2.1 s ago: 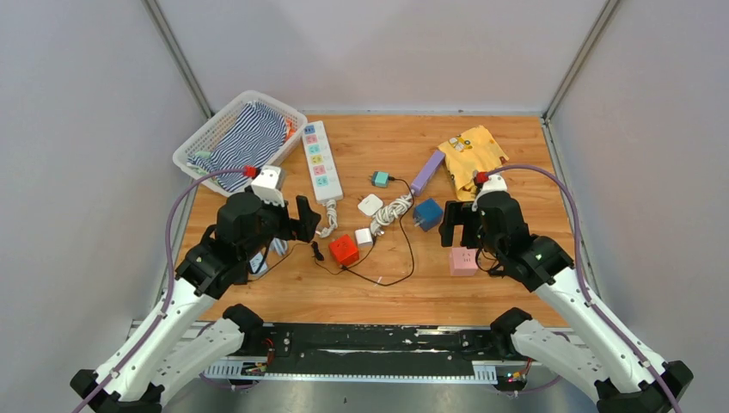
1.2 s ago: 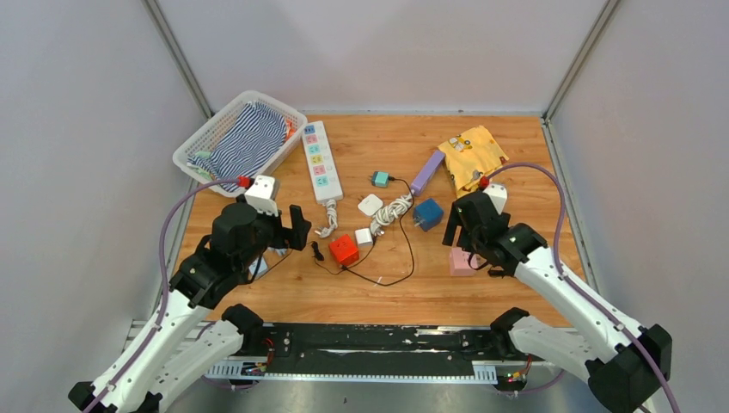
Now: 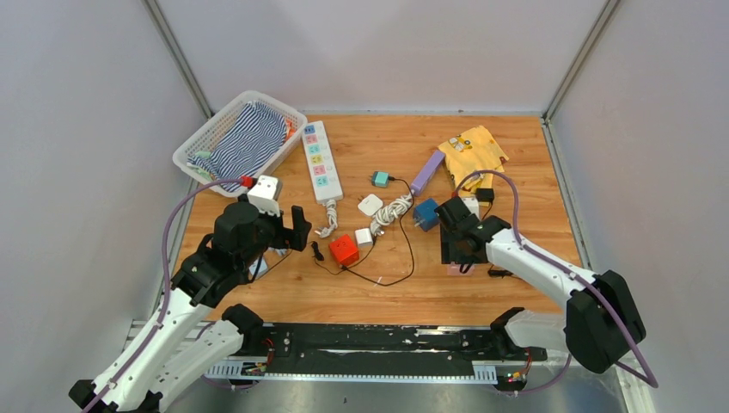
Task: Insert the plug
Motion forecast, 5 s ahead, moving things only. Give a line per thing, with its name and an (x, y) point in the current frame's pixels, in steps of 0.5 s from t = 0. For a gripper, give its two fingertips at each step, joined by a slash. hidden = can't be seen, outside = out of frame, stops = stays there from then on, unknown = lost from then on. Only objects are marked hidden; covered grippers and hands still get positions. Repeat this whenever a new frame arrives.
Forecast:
pink cube socket: (462, 261) (440, 247) (400, 233) (388, 223) (385, 223) (384, 225) (372, 224) (361, 225) (361, 227) (373, 231) (401, 225)
robot's left gripper: (276, 215)/(310, 223) (294, 218)/(324, 231) (314, 213)/(335, 244) (347, 205)/(359, 247) (375, 198)/(383, 242) (384, 212)/(387, 240) (364, 214)/(372, 240) (351, 216)/(363, 239) (349, 219)/(361, 240) (335, 205)/(359, 235) (298, 196)/(332, 203)
robot's right gripper: (450, 259)/(472, 258) (434, 244)/(455, 242) (403, 231)/(418, 229) (390, 220)/(397, 219) (389, 220)/(393, 219) (392, 224)/(397, 223) (389, 233)/(406, 229) (355, 231)/(378, 219) (346, 230)/(366, 220) (370, 231)/(390, 223) (397, 225)/(418, 218)

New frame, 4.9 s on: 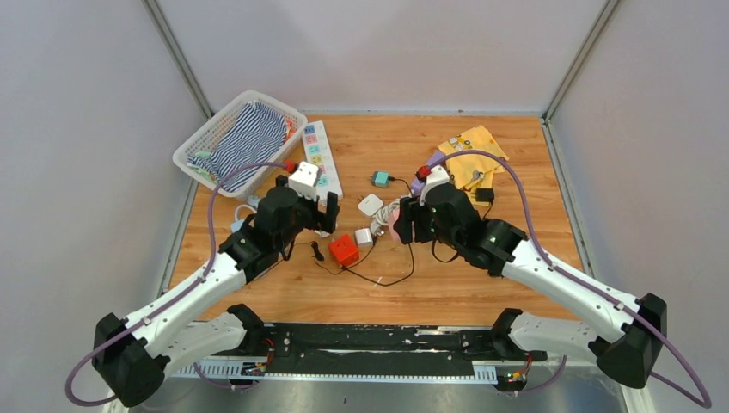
pink cube socket: (401, 225) (405, 227) (406, 227) (406, 227) (406, 227) (406, 228) (404, 229) (399, 230) (379, 230) (343, 218) (340, 220)
light blue power strip: (251, 248) (251, 248) (251, 248) (251, 248) (253, 248) (258, 248) (273, 247) (287, 249) stops
robot's left gripper: (306, 195)/(339, 206) (248, 229)/(278, 214) (237, 252)/(260, 231) (239, 258)/(256, 238) (244, 259)/(259, 242) (249, 256)/(262, 247) (278, 246)/(291, 240) (283, 253)/(297, 249) (275, 228)/(307, 219) (263, 218)/(287, 206) (277, 229)/(297, 218)
robot's right gripper: (396, 224)/(417, 218) (402, 228)/(423, 221) (402, 228)/(423, 221) (402, 228)/(423, 221) (403, 227)/(424, 221) (404, 228)/(424, 222) (403, 229)/(423, 222) (398, 232)/(417, 223) (378, 232)/(393, 217) (339, 226)/(347, 206) (336, 227)/(343, 207)

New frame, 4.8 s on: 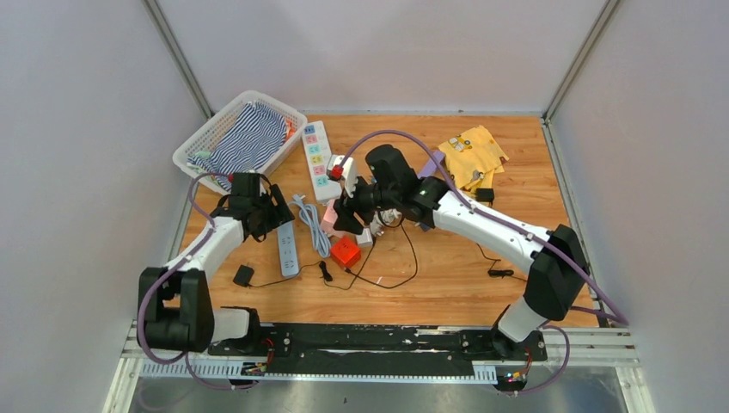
pink cube socket: (335, 219) (348, 222) (338, 222) (323, 226) (313, 231) (310, 231) (311, 226) stops
light blue power strip: (287, 248) (294, 244) (311, 241) stops
robot's left gripper: (272, 228)/(293, 216) (289, 224)/(304, 216) (299, 219)/(317, 210) (263, 209)/(286, 192) (271, 224)/(289, 206) (255, 237)/(278, 217) stops
robot's right gripper: (334, 226)/(341, 206) (349, 232)/(356, 211) (339, 231)/(345, 210) (323, 235)/(323, 214) (315, 241)/(311, 222) (311, 238)/(307, 220) (314, 234)/(310, 216) (317, 230)/(313, 212) (315, 229)/(312, 212) stops

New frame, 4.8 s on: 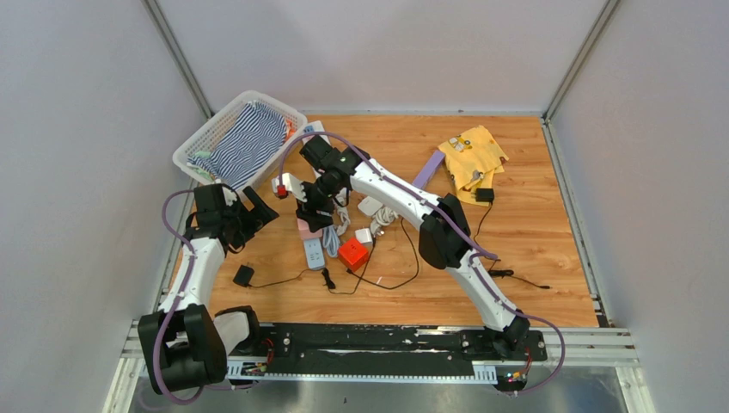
robot's left gripper: (254, 233)/(277, 214) (255, 235)/(277, 215) (255, 235)/(277, 216) (255, 235)/(277, 216) (255, 235)/(277, 216) (255, 235)/(277, 216) (255, 236)/(277, 216) (255, 236)/(277, 216) (255, 236)/(278, 216) (264, 233)/(283, 216) (278, 232)/(291, 217)

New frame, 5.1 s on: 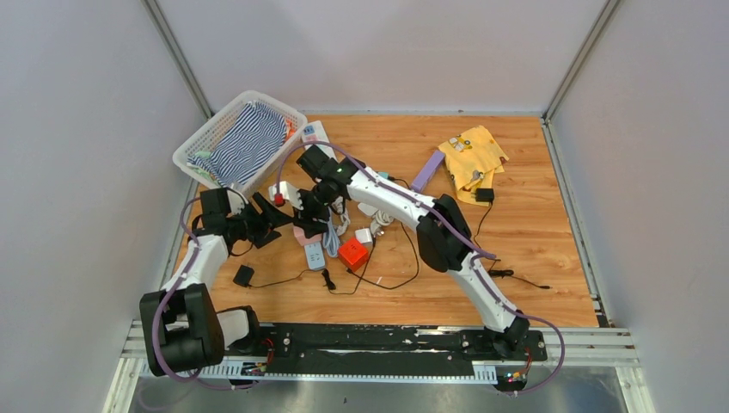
black power adapter: (243, 275) (243, 275) (243, 275) (243, 275) (243, 275) (243, 275) (248, 277) (249, 277) (249, 277) (253, 280) (260, 284)
robot's left gripper: (281, 233)/(293, 219) (285, 234)/(294, 222) (261, 224)/(280, 205) (231, 238)/(254, 214) (224, 250)/(246, 224) (223, 261)/(240, 236) (242, 267)/(255, 248) (252, 255)/(259, 244) (235, 266)/(246, 246) (241, 278)/(250, 261) (252, 278)/(256, 269)
robot's right gripper: (308, 239)/(304, 221) (311, 238)/(308, 221) (306, 237)/(305, 219) (297, 234)/(298, 216) (303, 237)/(308, 210) (319, 243)/(326, 211) stops

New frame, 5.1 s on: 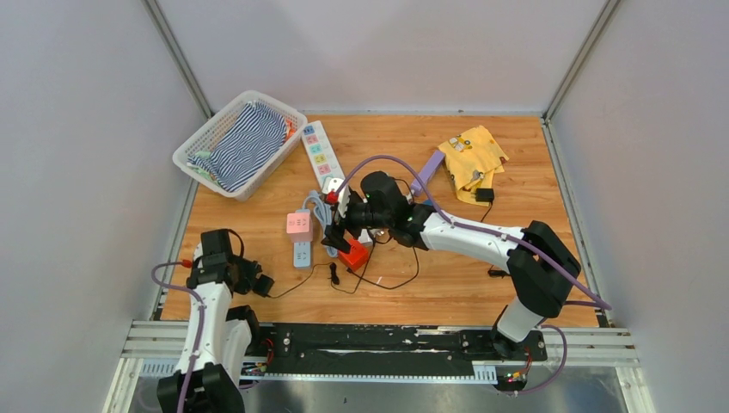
black power adapter: (262, 285) (265, 286) (265, 286) (265, 286) (265, 286) (277, 286) (293, 276) (308, 257) (309, 245) (305, 244) (302, 246)
robot's left gripper: (256, 278)/(259, 270) (253, 270)/(258, 259) (240, 237)/(262, 214) (241, 235)/(264, 215) (246, 235)/(267, 215) (257, 238)/(276, 219) (274, 234)/(290, 220) (285, 241)/(298, 224) (293, 248)/(300, 225) (295, 247)/(300, 222) (296, 241)/(298, 225)
robot's right gripper: (321, 242)/(330, 211) (310, 234)/(321, 209) (307, 278)/(306, 260) (295, 298)/(291, 283) (287, 306)/(281, 293) (298, 296)/(298, 296) (307, 278)/(307, 278) (318, 247)/(318, 247) (312, 230)/(312, 230) (306, 232)/(306, 232) (305, 236)/(305, 236)

